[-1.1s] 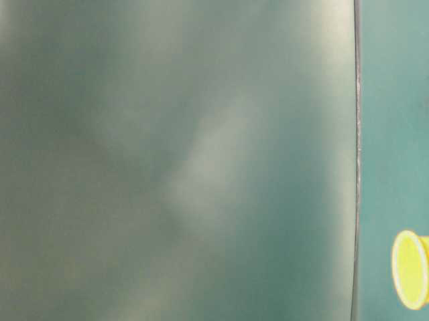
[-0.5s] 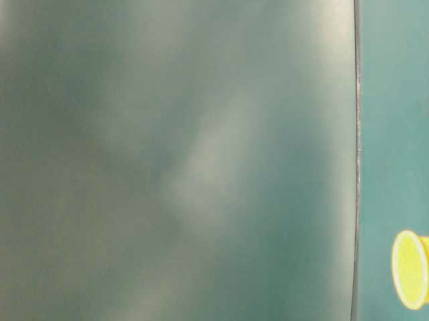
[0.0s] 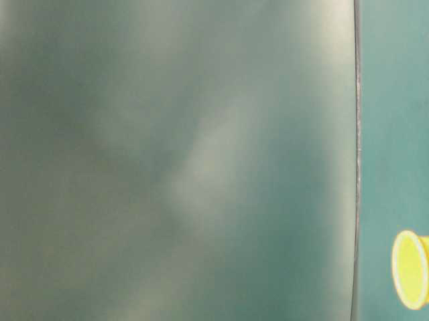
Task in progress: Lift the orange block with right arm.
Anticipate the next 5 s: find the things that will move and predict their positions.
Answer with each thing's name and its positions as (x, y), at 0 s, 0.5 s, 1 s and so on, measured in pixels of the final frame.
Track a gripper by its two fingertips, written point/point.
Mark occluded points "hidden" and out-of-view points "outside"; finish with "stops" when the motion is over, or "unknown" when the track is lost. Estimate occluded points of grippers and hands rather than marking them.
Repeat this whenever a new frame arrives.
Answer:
orange block: hidden hidden hidden hidden hidden hidden hidden hidden hidden (299, 3) (245, 5)
black robot gripper: outside outside outside (356, 6)/(351, 2) outside outside outside outside outside outside (252, 2)/(254, 4)

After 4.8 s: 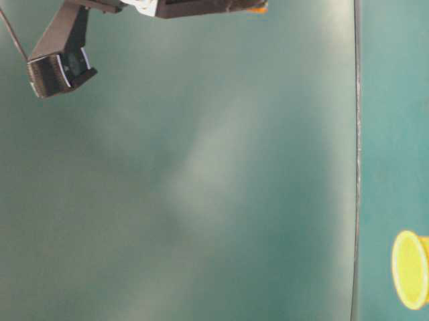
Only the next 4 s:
orange block: (257, 7) (227, 2) hidden hidden hidden hidden hidden hidden hidden
black robot gripper: (265, 3)/(267, 5) (233, 0)/(236, 1) outside outside outside outside outside outside outside

